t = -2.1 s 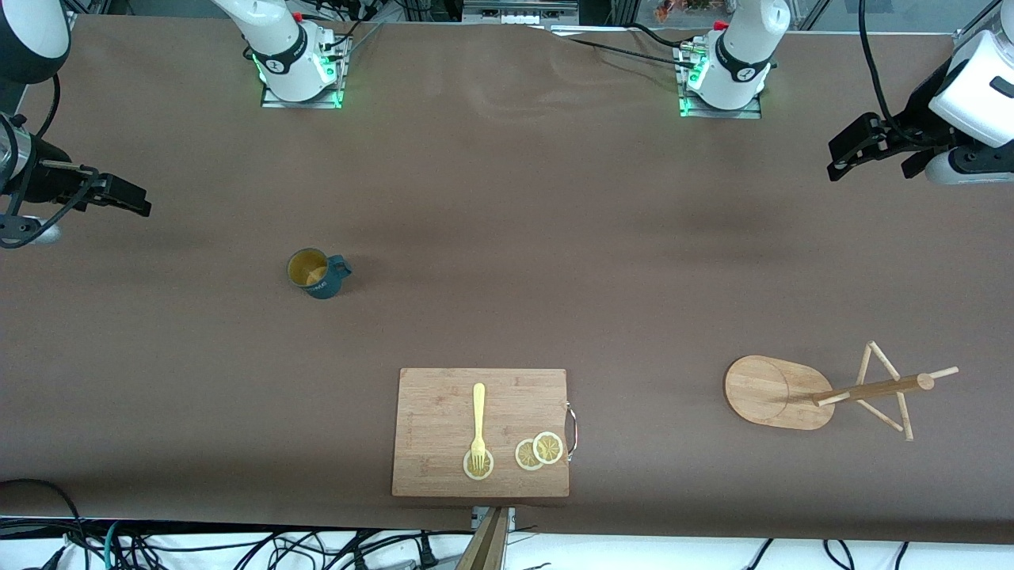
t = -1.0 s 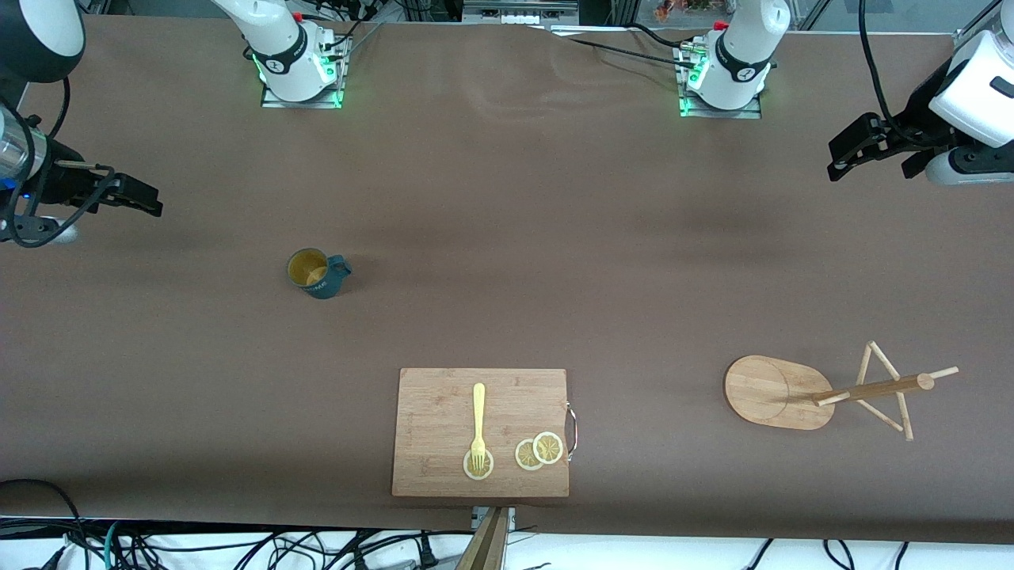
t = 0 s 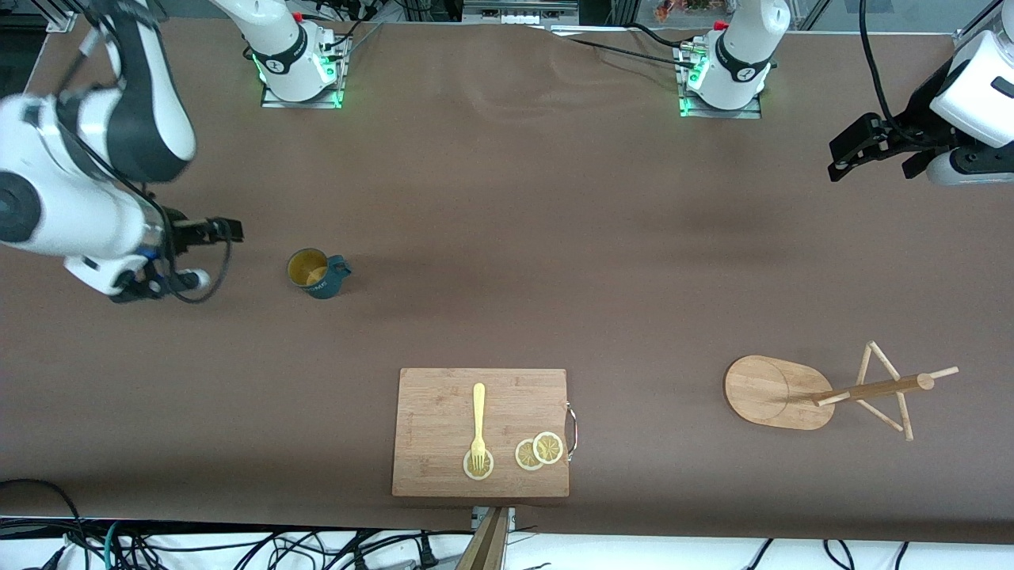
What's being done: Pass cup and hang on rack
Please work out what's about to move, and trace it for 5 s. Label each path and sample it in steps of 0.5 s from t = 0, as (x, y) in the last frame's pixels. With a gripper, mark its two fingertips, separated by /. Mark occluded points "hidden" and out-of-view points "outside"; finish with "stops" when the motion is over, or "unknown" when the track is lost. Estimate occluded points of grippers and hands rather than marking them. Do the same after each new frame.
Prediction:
teal cup with yellow interior: (318, 274) (318, 274) (318, 274) (317, 283) (347, 280) (469, 256) (523, 233) stops
robot's left gripper: (834, 169)/(902, 166) (835, 169)/(903, 166) (835, 170)/(903, 166) (834, 170)/(902, 167) (834, 170)/(902, 167) (832, 172)/(900, 169) (822, 195)/(887, 192) (799, 209)/(861, 206) (754, 241)/(810, 241) (711, 265)/(759, 272) (676, 249)/(713, 274)
robot's right gripper: (185, 244)/(236, 235) (254, 284)/(296, 273) (278, 288)/(305, 281) (289, 287)/(291, 286) (320, 283)/(322, 283) (446, 256)/(448, 256) (499, 230)/(501, 230) (494, 237)/(520, 236) (399, 240)/(449, 239) (243, 252)/(300, 245) (179, 241)/(230, 237)

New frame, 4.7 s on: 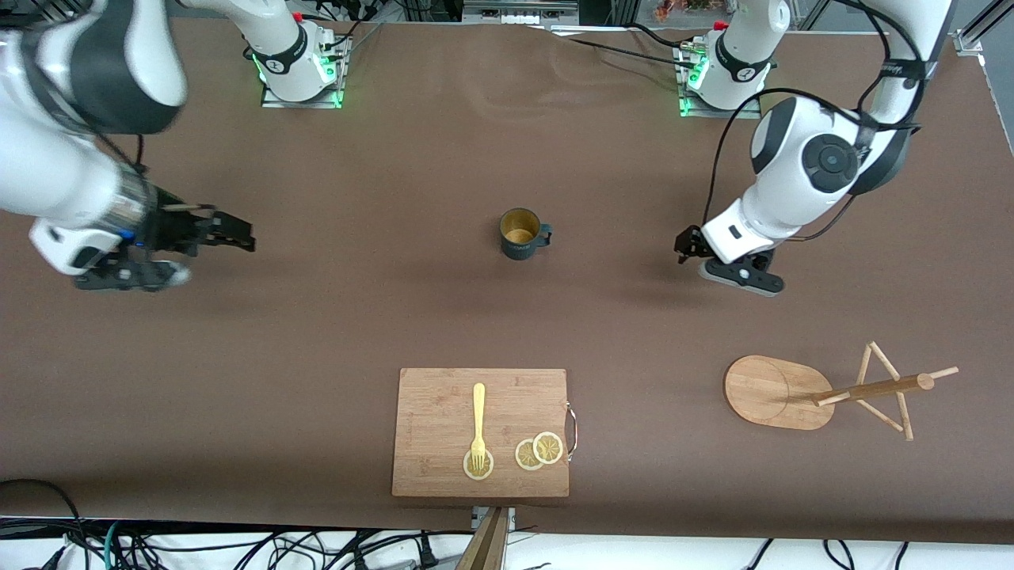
teal cup with yellow interior: (523, 233) (523, 233) (523, 233) (523, 233) (523, 233) (523, 233) (523, 233) (523, 233) (523, 233) (525, 238) (561, 258)
robot's left gripper: (682, 256)/(727, 269) (678, 246)/(707, 278) (671, 230)/(683, 272) (661, 222)/(661, 264) (637, 222)/(636, 262) (597, 218)/(597, 257) (562, 219)/(562, 258) (551, 213)/(549, 252) (540, 214)/(539, 244) (540, 233)/(540, 242) (579, 249)/(580, 258)
robot's right gripper: (199, 249)/(252, 245) (177, 244)/(227, 237) (134, 237)/(191, 228) (83, 198)/(143, 199) (93, 186)/(149, 194) (102, 198)/(155, 207) (99, 202)/(153, 210) (91, 215)/(146, 224) stops

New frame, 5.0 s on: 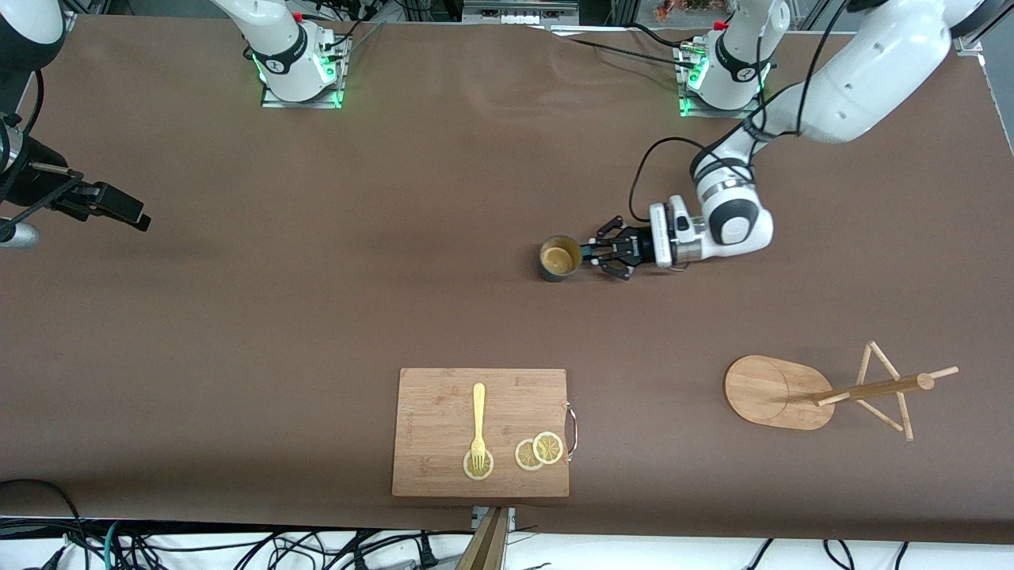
teal cup with yellow interior: (561, 258) (636, 238) (711, 219) (768, 235) (815, 259) (834, 281) (841, 300) (854, 315) (867, 326) (878, 335) (878, 343)
robot's left gripper: (578, 249)/(580, 258) (636, 231)/(636, 241) (731, 204)/(729, 214) (788, 213)/(782, 221) (842, 245)/(834, 251) (860, 264)/(849, 268) (865, 284)/(854, 286) (883, 297)/(872, 299) (887, 308)/(876, 308) (909, 316)/(896, 316) (907, 328)/(895, 328)

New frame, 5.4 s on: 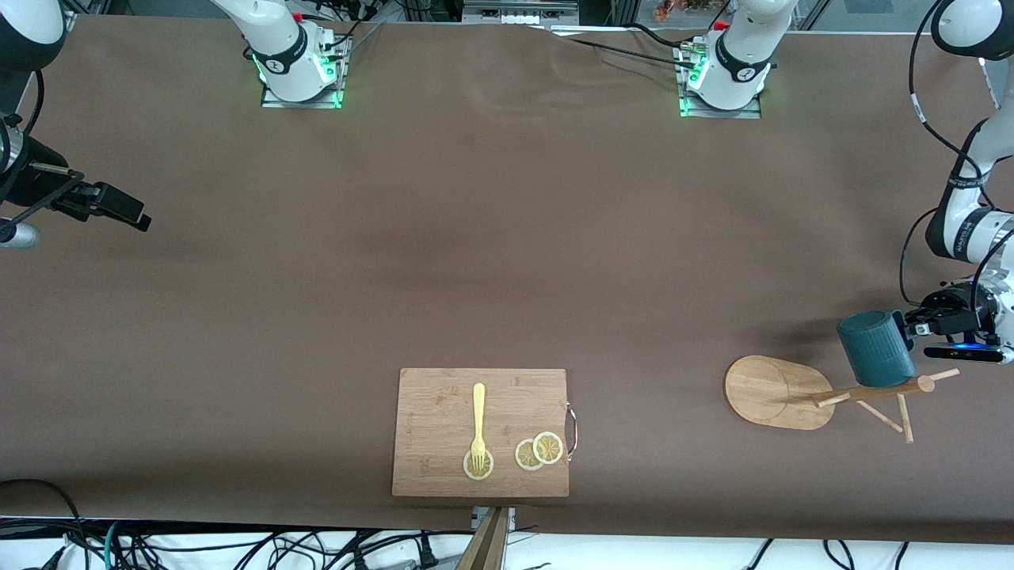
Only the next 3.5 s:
robot's left gripper: (904, 330)/(891, 330) (913, 335)/(887, 334) (946, 320)/(892, 320) (974, 301)/(920, 304) outside/(980, 280) outside (949, 201)/(949, 228) (853, 133)/(900, 154)

